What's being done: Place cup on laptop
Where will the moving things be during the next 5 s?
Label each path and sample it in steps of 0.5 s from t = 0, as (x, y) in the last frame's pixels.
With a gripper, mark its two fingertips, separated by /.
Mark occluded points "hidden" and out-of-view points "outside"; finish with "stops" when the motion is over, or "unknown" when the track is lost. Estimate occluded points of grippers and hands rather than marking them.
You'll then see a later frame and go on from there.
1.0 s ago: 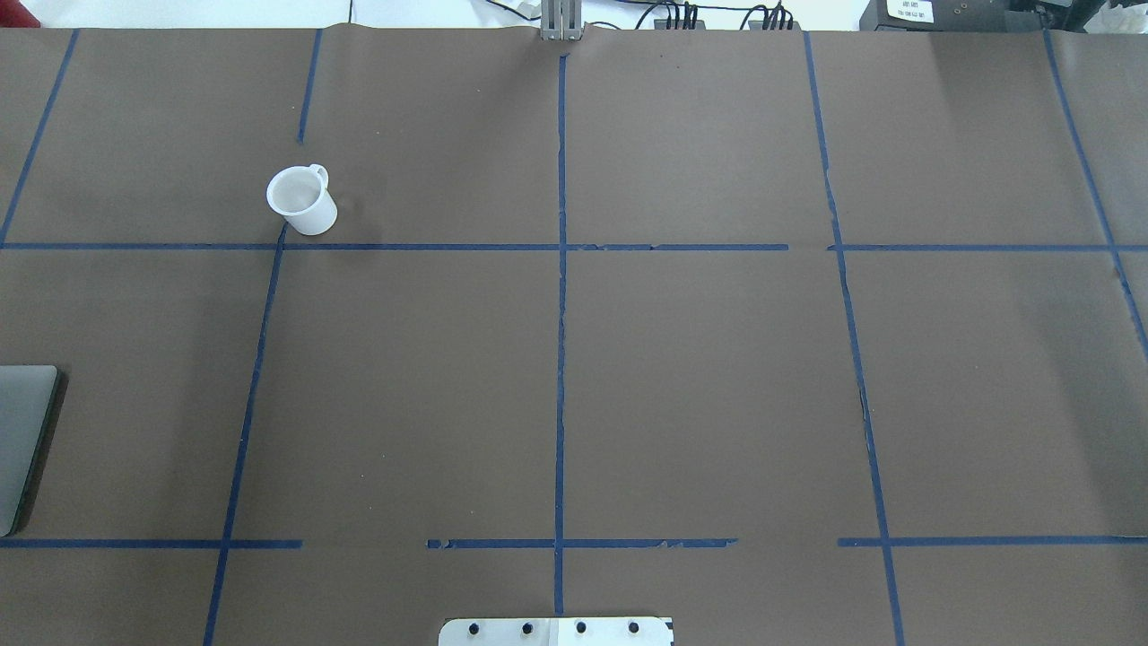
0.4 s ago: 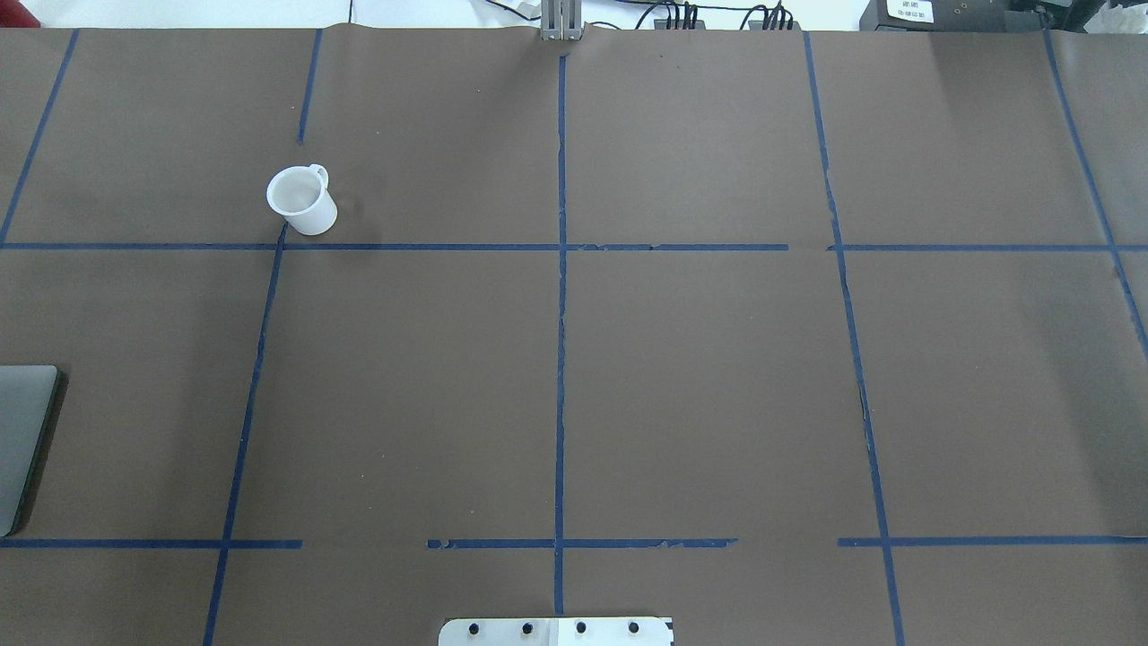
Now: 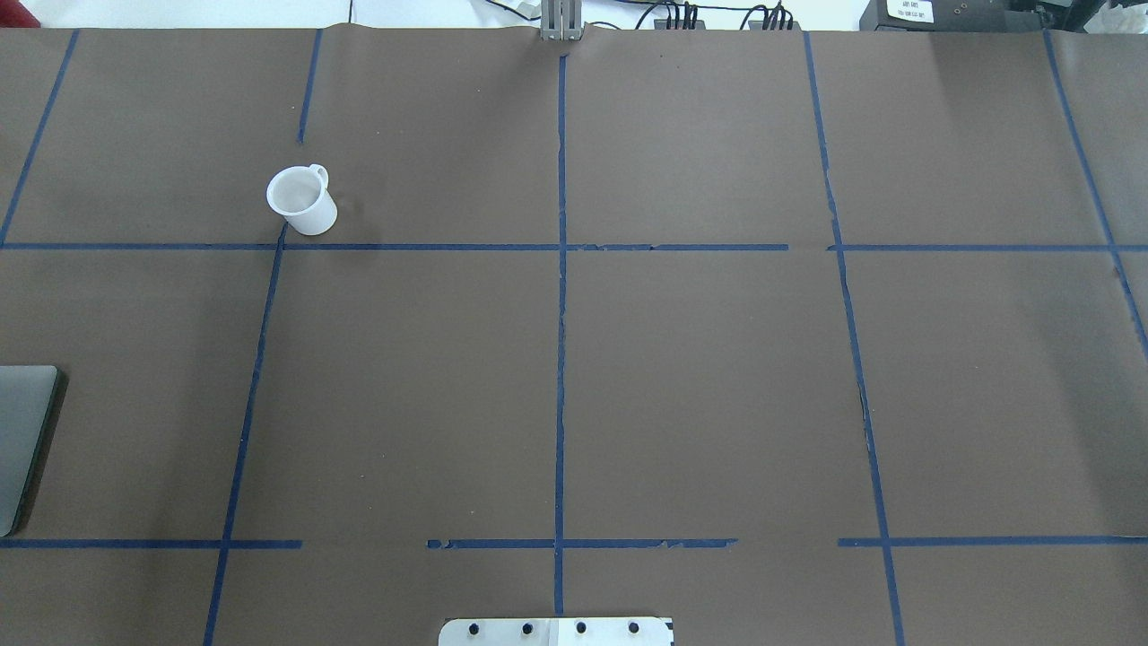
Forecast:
white cup: (303, 199) (303, 199) (303, 199) (303, 199) (303, 199) (301, 198) (277, 189) (258, 181) hidden hidden hidden
robot's left gripper: outside outside (30, 127)/(93, 140) (194, 129)/(255, 134) (268, 158)/(327, 162) (290, 184)/(341, 188) (311, 191)/(321, 192) (246, 156)/(256, 156) (88, 159)/(100, 159) outside outside

